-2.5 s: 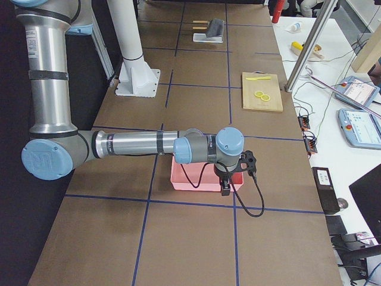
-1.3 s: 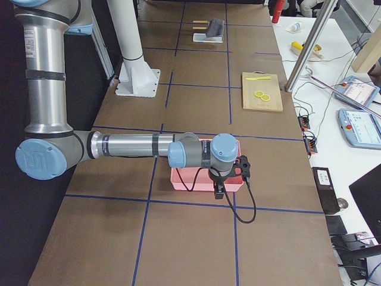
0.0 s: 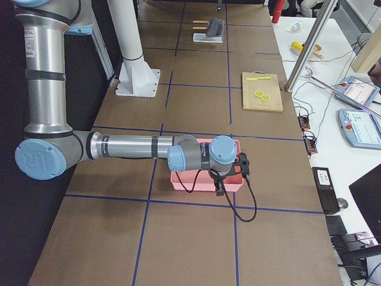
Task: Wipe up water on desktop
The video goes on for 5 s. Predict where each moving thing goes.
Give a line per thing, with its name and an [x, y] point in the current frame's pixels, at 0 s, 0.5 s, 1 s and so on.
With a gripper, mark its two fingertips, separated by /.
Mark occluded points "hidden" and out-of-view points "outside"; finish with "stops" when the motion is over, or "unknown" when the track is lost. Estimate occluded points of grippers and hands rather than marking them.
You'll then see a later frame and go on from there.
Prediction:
gray cloth: [215, 28] [215, 28] [215, 28] [215, 27] [215, 27] [216, 31] [217, 40] [217, 49] [217, 55] [217, 62] [216, 67]
robot's left gripper: [219, 10]/[219, 14] [217, 17]/[217, 21] [216, 20]/[217, 24] [216, 23]/[217, 24] [217, 21]/[217, 21] [220, 19]/[220, 19] [222, 26]/[222, 26] [218, 42]/[219, 42] [218, 51]/[219, 52] [220, 57]/[220, 57] [216, 59]/[217, 60]
robot's right gripper: [215, 170]/[218, 190] [215, 167]/[218, 188] [214, 166]/[217, 186] [214, 166]/[217, 186] [214, 166]/[217, 186] [215, 163]/[218, 182] [216, 140]/[219, 158] [216, 113]/[219, 129] [212, 83]/[213, 97] [206, 65]/[208, 78] [202, 61]/[205, 72]

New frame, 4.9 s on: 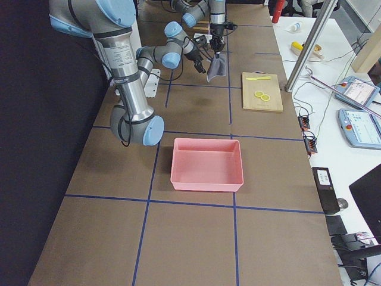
gray cloth: [217, 67] [212, 68] [207, 70] [204, 71] [203, 70] [201, 70] [201, 70] [200, 71] [199, 87] [197, 108] [195, 122]
robot's left gripper: [217, 59]/[218, 59] [212, 62]/[212, 62] [207, 62]/[208, 63] [205, 62]/[206, 62] [204, 61]/[205, 62] [203, 62]/[204, 62] [203, 62]/[204, 62] [204, 56]/[210, 57] [215, 40]/[221, 41] [222, 32]/[226, 33] [227, 24]/[231, 27]
robot's right gripper: [203, 61]/[205, 73] [200, 61]/[204, 71] [199, 61]/[205, 70] [198, 62]/[203, 70] [197, 64]/[202, 70] [199, 66]/[201, 69] [199, 67]/[200, 67] [199, 67]/[200, 68] [199, 81]/[199, 82] [200, 107]/[200, 108] [196, 120]/[196, 121]

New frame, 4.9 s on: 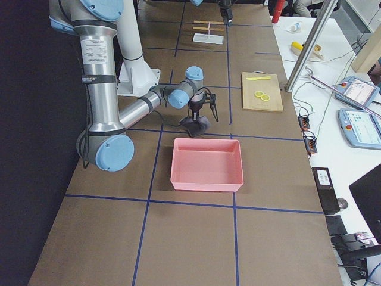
gray cloth: [195, 126] [194, 103] [194, 94] [197, 106] [198, 115] [197, 101] [196, 103] [195, 112] [194, 113] [195, 102] [196, 97]
robot's left gripper: [226, 26]/[231, 28] [231, 19]/[234, 22] [230, 17]/[233, 21] [229, 17]/[232, 21] [229, 17]/[232, 20] stops
robot's right gripper: [196, 121]/[196, 122] [196, 99]/[196, 100] [197, 85]/[197, 86] [200, 105]/[200, 106] [199, 119]/[199, 120] [198, 100]/[198, 100] [198, 86]/[198, 87] [197, 103]/[196, 104] [195, 118]/[195, 118] [197, 100]/[197, 101] [199, 89]/[199, 89]

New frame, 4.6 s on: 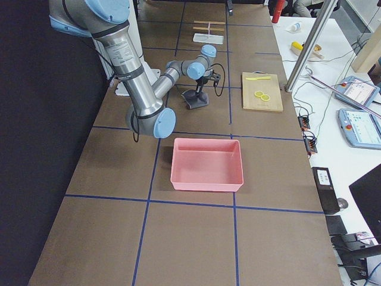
gray cloth: [195, 99] [197, 96] [200, 110] [202, 129] [200, 154] [199, 173] stops
robot's left gripper: [230, 14]/[232, 17] [229, 14]/[232, 17] [230, 14]/[232, 18] [229, 14]/[232, 18] [229, 14]/[231, 18] [228, 14]/[230, 18] [224, 13]/[223, 19] outside/[221, 4] outside stops
robot's right gripper: [198, 95]/[198, 96] [199, 92]/[198, 93] [200, 107]/[200, 108] [202, 124]/[202, 125] [198, 151]/[198, 152] [201, 161]/[201, 169] [209, 153]/[209, 171] [211, 161]/[212, 181] [211, 168]/[212, 189] stops

